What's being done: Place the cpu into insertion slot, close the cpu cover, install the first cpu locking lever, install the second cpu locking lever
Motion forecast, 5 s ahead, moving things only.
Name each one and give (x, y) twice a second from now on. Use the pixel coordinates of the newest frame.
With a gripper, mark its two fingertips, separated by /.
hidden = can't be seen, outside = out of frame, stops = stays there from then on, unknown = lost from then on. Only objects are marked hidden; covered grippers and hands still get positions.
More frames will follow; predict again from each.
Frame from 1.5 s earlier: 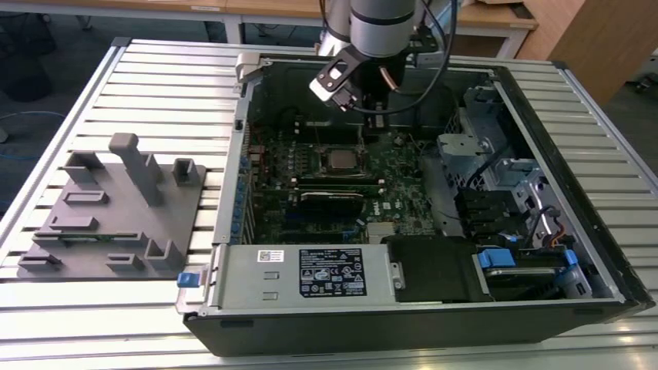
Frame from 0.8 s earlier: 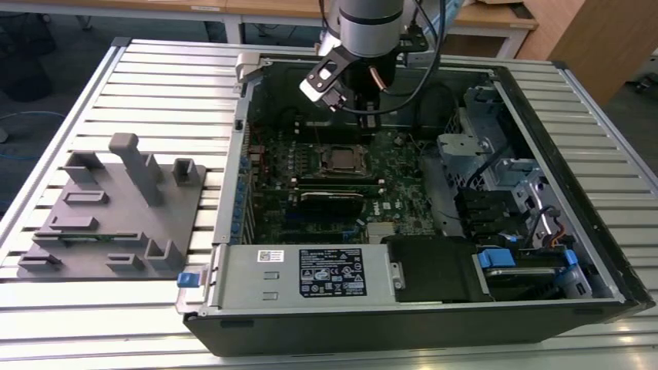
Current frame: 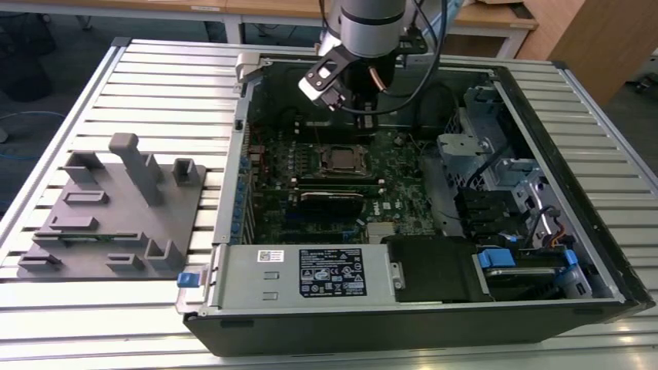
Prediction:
gripper: (362, 142)/(362, 142) (354, 143)/(354, 143) (352, 143)/(352, 143) (352, 144)/(352, 144) (349, 146)/(349, 146) stops

